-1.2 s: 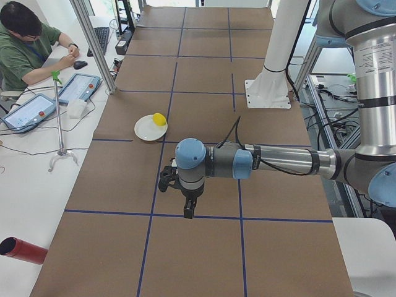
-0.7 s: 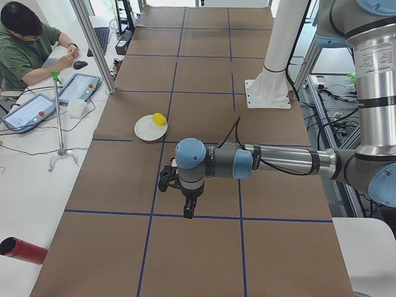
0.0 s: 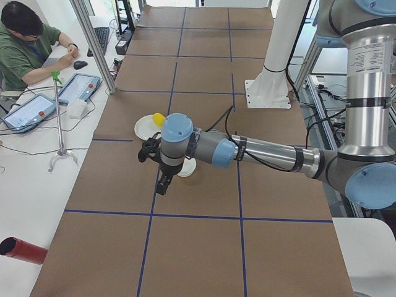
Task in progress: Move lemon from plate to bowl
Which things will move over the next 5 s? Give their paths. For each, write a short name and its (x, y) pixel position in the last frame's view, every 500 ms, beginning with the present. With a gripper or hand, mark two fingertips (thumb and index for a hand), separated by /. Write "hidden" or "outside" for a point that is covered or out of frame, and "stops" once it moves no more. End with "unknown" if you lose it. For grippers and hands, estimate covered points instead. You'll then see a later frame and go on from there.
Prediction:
yellow lemon: (159, 119) (159, 119) (159, 119) (159, 120) (159, 120) (159, 120) (158, 121) (152, 120) (148, 124) (157, 136) (170, 152)
black robot gripper: (160, 194)/(165, 184) (145, 158)/(151, 149) (142, 135)/(148, 127) (146, 124)/(152, 117) (149, 125)/(154, 118) (152, 125)/(157, 119) (153, 126)/(157, 120) (147, 126)/(151, 120) (144, 131)/(147, 124) (154, 144)/(156, 137) (169, 160)/(170, 153)
human hand on the left: (71, 54)/(74, 55) (68, 52)/(72, 53) (57, 41)/(61, 41) (45, 28)/(48, 27) (44, 28)/(47, 26) (43, 28)/(45, 26) (42, 28)/(43, 25) (42, 28)/(44, 25) (40, 26)/(42, 23) (38, 26)/(41, 23) (37, 26)/(40, 23)
human hand with wristwatch on the right: (69, 51)/(72, 55) (65, 48)/(68, 52) (55, 37)/(57, 40) (44, 24)/(44, 27) (42, 24)/(42, 27) (41, 25)/(40, 27) (40, 25)/(39, 27) (41, 25)/(39, 27) stops

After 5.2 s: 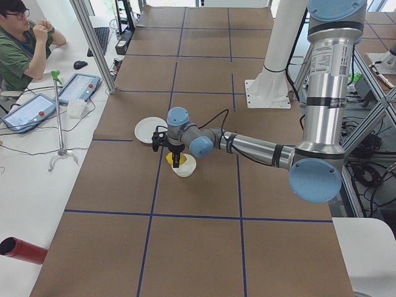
yellow lemon: (176, 159) (183, 159) (184, 161) stops
black robot gripper: (176, 167)/(176, 160) (182, 167)/(183, 160) (183, 169)/(183, 160) (184, 170)/(184, 161) (173, 178)/(175, 168) (168, 193)/(171, 183) (175, 222)/(178, 211) (180, 233)/(183, 221) stops

